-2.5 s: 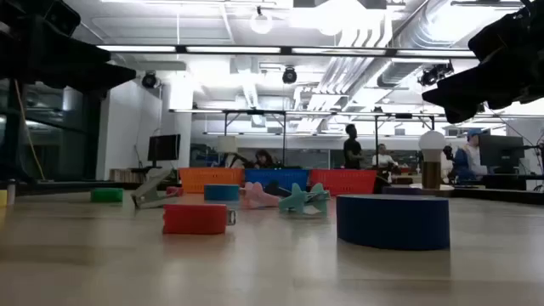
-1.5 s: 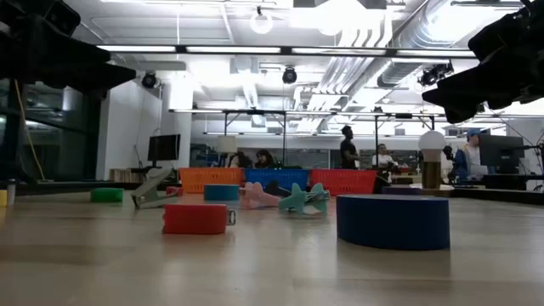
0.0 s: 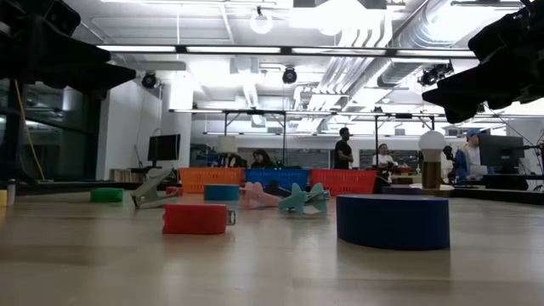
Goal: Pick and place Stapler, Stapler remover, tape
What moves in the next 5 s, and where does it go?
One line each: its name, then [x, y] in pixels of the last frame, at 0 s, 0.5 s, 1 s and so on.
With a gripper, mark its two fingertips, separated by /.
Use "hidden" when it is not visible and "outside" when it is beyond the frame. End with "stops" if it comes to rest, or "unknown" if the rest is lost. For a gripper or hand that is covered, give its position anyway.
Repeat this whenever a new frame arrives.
robot's right gripper: [436, 89]/[423, 99] [432, 88]/[421, 102] [419, 88]/[416, 100] [414, 98]/[414, 101] [415, 153]/[412, 153] [417, 167]/[412, 167] [421, 180]/[415, 179] [406, 179]/[399, 176] [411, 188]/[402, 184] [410, 204]/[401, 200] [405, 199]/[400, 197]

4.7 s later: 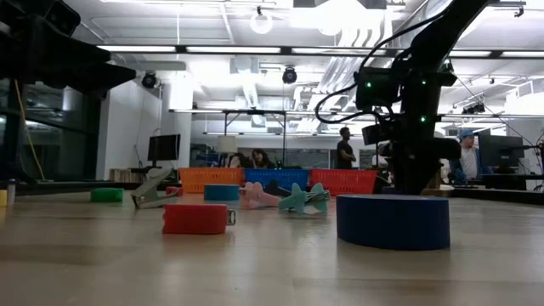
purple tape roll: [402, 194] [399, 191] [390, 181] [350, 137] [343, 156] [334, 161] [332, 168] hidden hidden hidden hidden
robot's right gripper: [410, 205]/[401, 201] [405, 199]/[402, 197] [389, 183]/[388, 182] [346, 139]/[347, 139] [337, 156]/[338, 156] [330, 162]/[331, 162] [330, 177]/[330, 177] [324, 177]/[323, 177] [323, 177]/[323, 177] [324, 177]/[323, 177] [329, 163]/[328, 162]

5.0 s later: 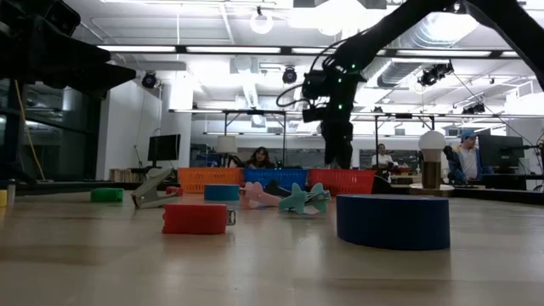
robot's right gripper: [329, 163]/[328, 162] [370, 149]/[372, 152] [434, 169]/[435, 173] [506, 170]/[502, 173] outside outside outside outside outside outside outside

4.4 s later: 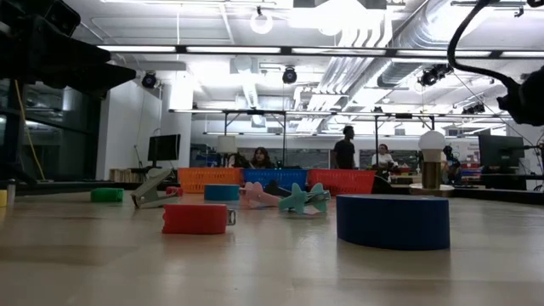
red tape roll: hidden hidden hidden hidden [501, 165] [424, 134] [389, 148] [354, 162] hidden hidden hidden
robot's right gripper: outside outside outside outside [542, 151]/outside [404, 125]/[405, 125] [363, 146]/[364, 146] [351, 156]/[352, 156] [356, 173]/[356, 173] [358, 179]/[358, 179] [363, 176]/[363, 176]

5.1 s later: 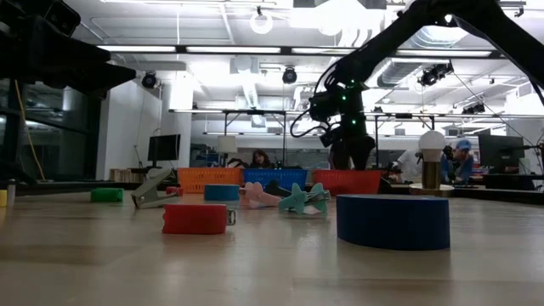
light blue tape roll: [222, 192] [222, 192] [222, 192] [222, 192] [222, 192] [222, 192] [222, 192] [222, 192] [222, 192] [224, 191] [233, 186]
robot's right gripper: [364, 176]/[364, 175] [366, 176]/[365, 175] [369, 174]/[369, 173] [374, 174]/[372, 172] [341, 147]/[339, 145] [291, 133]/[286, 130] [243, 146]/[239, 143] [224, 176]/[219, 171] [223, 185]/[219, 181] [227, 195]/[223, 191] [230, 193]/[230, 192]

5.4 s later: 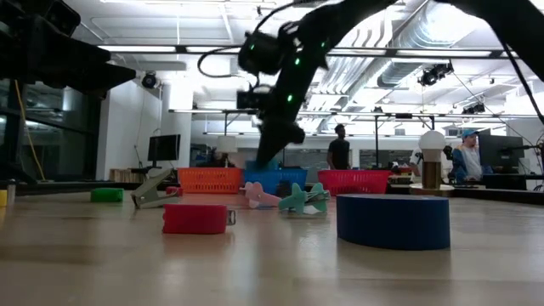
light blue tape roll: [262, 167] [291, 160] [319, 152] [337, 148] [336, 153] hidden hidden hidden hidden hidden hidden
robot's right gripper: [262, 165]/[261, 164] [306, 139]/[307, 138] [325, 146]/[326, 145] [330, 148]/[331, 148] [333, 163]/[334, 162] [336, 179]/[336, 179] [335, 182]/[339, 181] [337, 148]/[342, 147] [337, 128]/[339, 130] [361, 114]/[357, 119] [426, 148]/[401, 152]

